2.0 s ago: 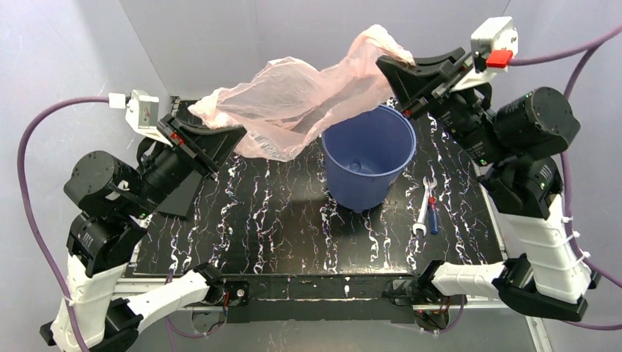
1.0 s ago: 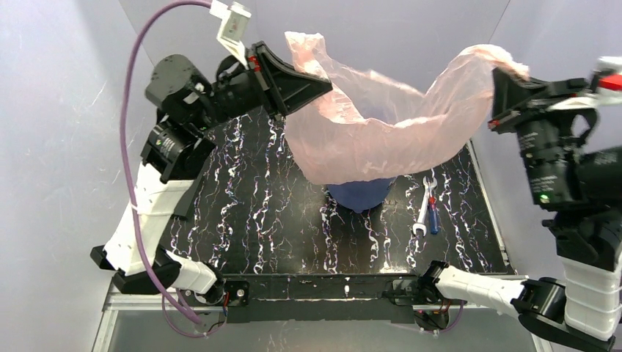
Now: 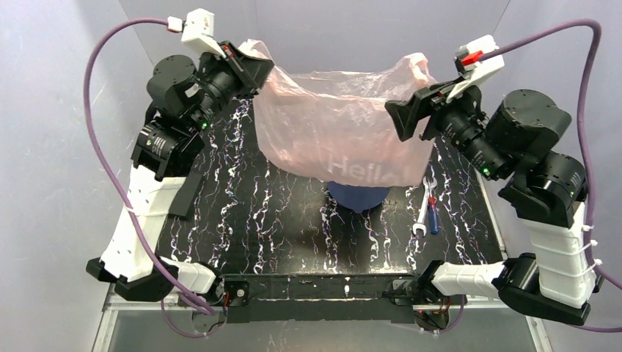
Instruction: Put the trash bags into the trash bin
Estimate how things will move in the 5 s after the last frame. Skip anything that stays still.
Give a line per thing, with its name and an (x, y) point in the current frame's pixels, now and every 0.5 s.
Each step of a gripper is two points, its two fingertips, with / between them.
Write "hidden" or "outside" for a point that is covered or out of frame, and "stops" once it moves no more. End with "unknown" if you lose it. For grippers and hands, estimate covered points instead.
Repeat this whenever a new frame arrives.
pink plastic trash bag: (342, 121) (326, 119) (324, 119) (328, 90) (379, 74) (381, 78) (337, 99) (333, 99) (343, 109) (341, 107) (350, 105)
robot's left gripper: (270, 61)/(271, 61) (261, 57)/(263, 57) (269, 60)/(270, 59) (291, 51)/(292, 51) (322, 37)/(322, 37) (337, 48)/(338, 49) (298, 72)/(300, 73) (287, 78)/(289, 78) (279, 83)/(281, 83) (274, 81)/(275, 81) (280, 90)/(281, 90)
robot's right gripper: (387, 101)/(418, 87) (395, 170)/(414, 136) (348, 186)/(368, 167) (366, 135)/(366, 135) (430, 101)/(430, 101) (430, 92)/(430, 92) (376, 128)/(376, 128) (373, 124)/(393, 117) (420, 125)/(435, 123) (411, 112)/(429, 110) (422, 127)/(440, 127)

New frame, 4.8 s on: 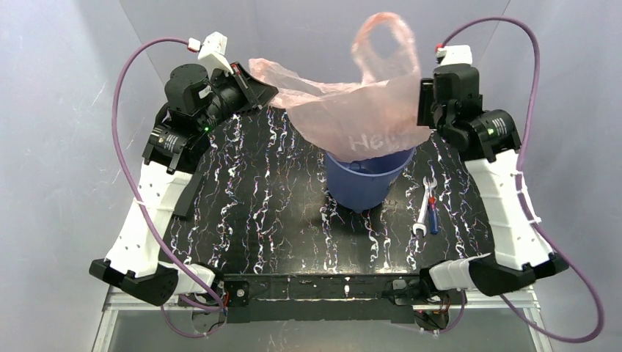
pink plastic trash bag: (354, 104) (343, 108) (343, 117) (347, 117) (337, 122) (324, 128) (310, 134) (296, 141) (282, 147) stops
blue trash bin: (367, 158) (367, 158) (367, 158) (367, 158) (355, 160) (339, 163) (323, 166) (307, 168) (291, 171) stops
robot's left gripper: (274, 89)/(276, 89) (284, 90)/(285, 90) (292, 92)/(293, 92) (304, 97)/(305, 97) (325, 98)/(326, 98) (332, 105)/(333, 105) (313, 111)/(314, 111) (241, 132)/(243, 132) (241, 140)/(243, 140) (248, 137)/(250, 137) (245, 135)/(246, 135)
robot's right gripper: (425, 111)/(444, 110) (390, 126)/(404, 126) (373, 143)/(389, 142) (379, 127)/(406, 124) (416, 118)/(445, 121) (403, 136)/(411, 138) (367, 148)/(375, 150) (317, 169)/(333, 171) (329, 132)/(351, 124) (294, 122)/(309, 105) (301, 116)/(301, 116)

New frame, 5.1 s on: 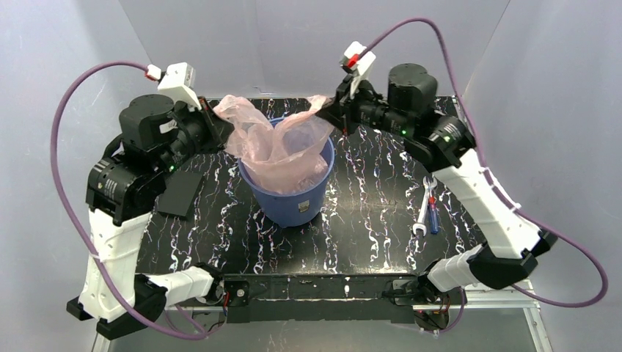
pink plastic trash bag: (279, 146) (283, 152) (287, 158) (285, 161) (281, 165) (282, 167) (290, 164) (290, 163) (294, 160) (291, 162) (290, 162)
robot's left gripper: (229, 125)/(231, 125) (227, 160)/(229, 160) (236, 160)/(238, 160) (239, 162)/(241, 162) (243, 164)/(245, 165) (226, 171)/(227, 171) (218, 187)/(219, 187) (219, 188)/(241, 188) (198, 171)/(235, 180) (224, 150)/(254, 167) (231, 156)/(235, 158)
robot's right gripper: (316, 110)/(316, 110) (348, 121)/(357, 119) (337, 127)/(354, 102) (311, 128)/(317, 98) (305, 147)/(301, 115) (313, 121)/(313, 121) (356, 110)/(356, 110) (341, 122)/(341, 122) (341, 124)/(344, 123) (337, 128)/(354, 119) (338, 125)/(354, 106)

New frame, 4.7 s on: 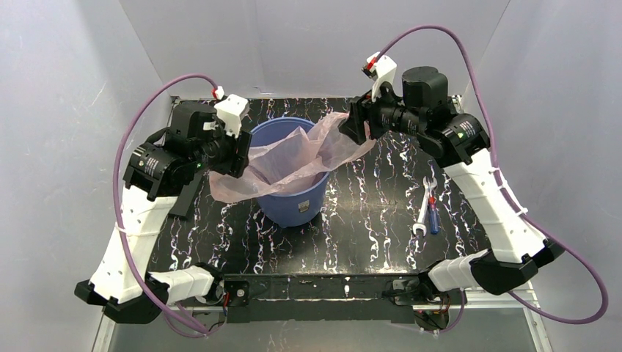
robot's left gripper: (228, 152)/(245, 161) (223, 154)/(235, 159) (225, 138)/(254, 160) (241, 145)/(257, 166) (243, 154)/(245, 156) (237, 157)/(238, 159) (236, 159)/(238, 160) (235, 158)/(236, 160) (219, 138)/(221, 139) (236, 148)/(237, 149) (232, 157)/(233, 158)
robot's right gripper: (339, 127)/(356, 115) (339, 122)/(354, 99) (334, 133)/(346, 109) (336, 135)/(348, 111) (335, 131)/(348, 107) (338, 133)/(345, 105) (335, 132)/(337, 105) (327, 122)/(327, 120) (336, 96)/(336, 96) (339, 117)/(339, 117) (333, 134)/(333, 134)

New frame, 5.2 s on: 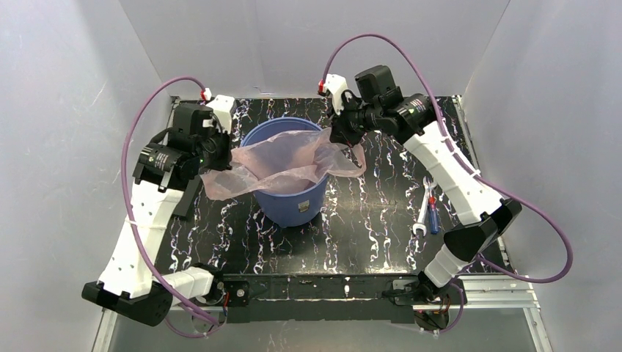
robot's left gripper: (227, 156)/(229, 156) (225, 143)/(240, 148) (218, 139)/(242, 154) (234, 137)/(250, 153) (244, 142)/(251, 150) (248, 145)/(249, 146) (244, 134)/(245, 135) (242, 131)/(243, 131) (243, 132)/(244, 133) (238, 136)/(243, 138) (227, 135)/(243, 139)
robot's right gripper: (330, 139)/(330, 139) (332, 147)/(337, 141) (331, 144)/(343, 120) (313, 133)/(318, 114) (306, 148)/(309, 135) (306, 135)/(306, 135) (309, 121)/(309, 121) (308, 118)/(308, 118) (310, 115)/(311, 115) (312, 121)/(319, 115) (312, 125)/(328, 113)

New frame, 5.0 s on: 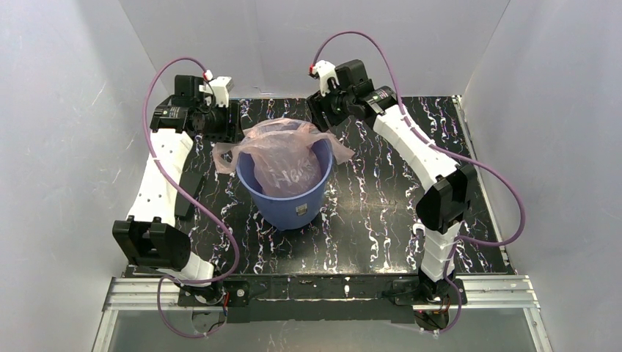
robot's left gripper: (228, 136)/(243, 139) (198, 118)/(230, 120) (200, 131)/(231, 133) (211, 138)/(229, 140) (221, 137)/(225, 137) (221, 135)/(222, 135) (222, 130)/(224, 129) (228, 152)/(229, 152) (208, 160)/(228, 155) (185, 158)/(216, 151) (192, 179)/(222, 169)
robot's right gripper: (312, 126)/(326, 115) (317, 112)/(339, 98) (314, 109)/(336, 95) (322, 105)/(345, 90) (338, 139)/(357, 120) (340, 139)/(341, 139) (334, 121)/(334, 121) (331, 139)/(331, 139) (340, 127)/(354, 124) (354, 110)/(375, 105) (359, 134)/(376, 134)

